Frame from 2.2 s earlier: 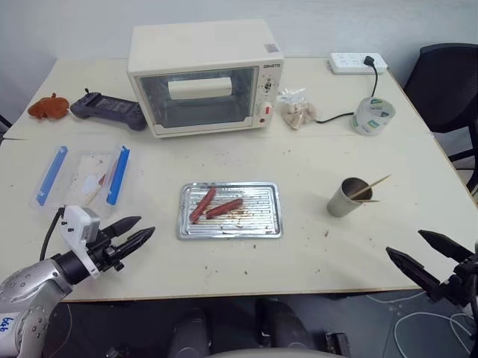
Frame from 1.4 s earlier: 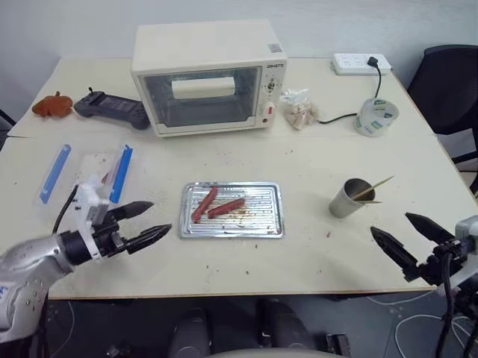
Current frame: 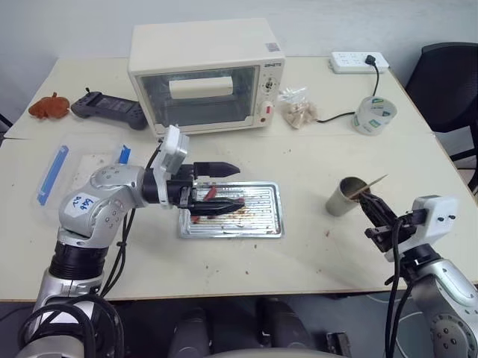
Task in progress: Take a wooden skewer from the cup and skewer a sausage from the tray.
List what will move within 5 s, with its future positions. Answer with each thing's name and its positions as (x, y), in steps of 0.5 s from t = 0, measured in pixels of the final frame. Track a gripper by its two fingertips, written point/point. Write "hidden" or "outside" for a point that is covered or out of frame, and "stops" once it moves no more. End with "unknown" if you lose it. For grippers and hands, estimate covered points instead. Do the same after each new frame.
wooden skewer: (356, 201) (355, 193) (378, 167) (314, 147) (291, 142) (284, 139) (283, 139) (284, 138) (284, 137) (263, 143) (225, 153)
wooden skewer: (361, 191) (353, 183) (351, 180) (354, 179) (354, 179) (352, 179) (352, 179) (352, 179) (352, 179) hidden hidden
left gripper: (240, 171)/(245, 204) (247, 167)/(251, 200) (253, 167)/(257, 201) (253, 149)/(260, 185) (259, 140)/(266, 170) (267, 134)/(273, 156) (272, 130)/(278, 150) (275, 132)/(280, 150) (277, 133)/(282, 150) (258, 139)/(260, 148) (220, 150)/(221, 157)
right gripper: (358, 195)/(362, 192) (362, 191)/(365, 187) (398, 156)/(401, 151) (345, 132)/(347, 127) (325, 126)/(327, 122) (319, 125)/(321, 120) (318, 124)/(320, 119) (319, 123)/(321, 118) (320, 121)/(322, 116) (306, 136)/(310, 124) (281, 160)/(288, 137)

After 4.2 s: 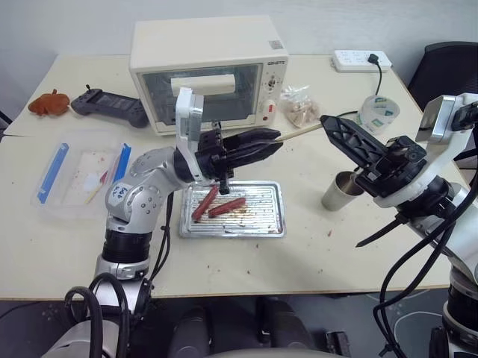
wooden skewer: (286, 136) (248, 147) (210, 157) (155, 175) (144, 178) (153, 172) (156, 169) (158, 166) (177, 175) (211, 194) (212, 189)
wooden skewer: (352, 179) hidden hidden hidden (349, 175) (341, 174) (341, 174) (341, 174) hidden hidden hidden
red sausage: (226, 207) (226, 208) (225, 208) (226, 208) (223, 207) (217, 207) (215, 206) (213, 207) (263, 195) (279, 191) (279, 192)
left gripper: (281, 133)/(283, 143) (243, 143)/(244, 152) (204, 154)/(205, 160) (155, 172)/(156, 176) (143, 175)/(145, 179) (152, 169)/(153, 173) (155, 166)/(156, 171) (158, 163)/(158, 168) (176, 171)/(177, 175) (207, 189)/(207, 195) (208, 186)/(208, 191)
right gripper: (320, 121)/(323, 116) (296, 145)/(301, 129) (272, 170)/(280, 143) (243, 212)/(243, 176) (214, 213)/(213, 189) (210, 217)/(208, 195) (208, 213)/(207, 200) (207, 212)/(207, 203) (257, 199)/(259, 191) (273, 196)/(275, 186) (274, 198)/(276, 188)

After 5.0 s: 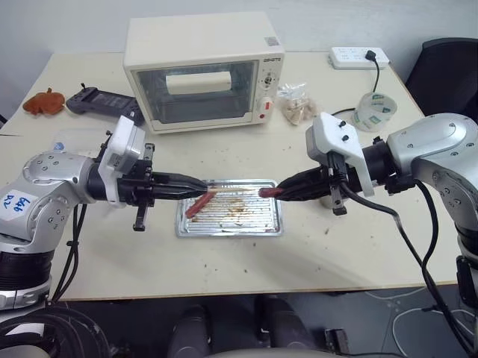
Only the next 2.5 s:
wooden skewer: (212, 189) (219, 189) (226, 188) (206, 181) (141, 173) (75, 164)
red sausage: (279, 192) (275, 190) (271, 188) (242, 178) (168, 162) (95, 145)
left gripper: (208, 186)/(208, 191) (215, 184)/(215, 190) (223, 183)/(223, 188) (202, 178)/(203, 183) (135, 175)/(137, 179) (68, 171)/(71, 174)
right gripper: (274, 198)/(276, 188) (270, 196)/(272, 186) (267, 195)/(269, 184) (267, 187)/(270, 172) (270, 178)/(275, 152) (272, 168)/(280, 132)

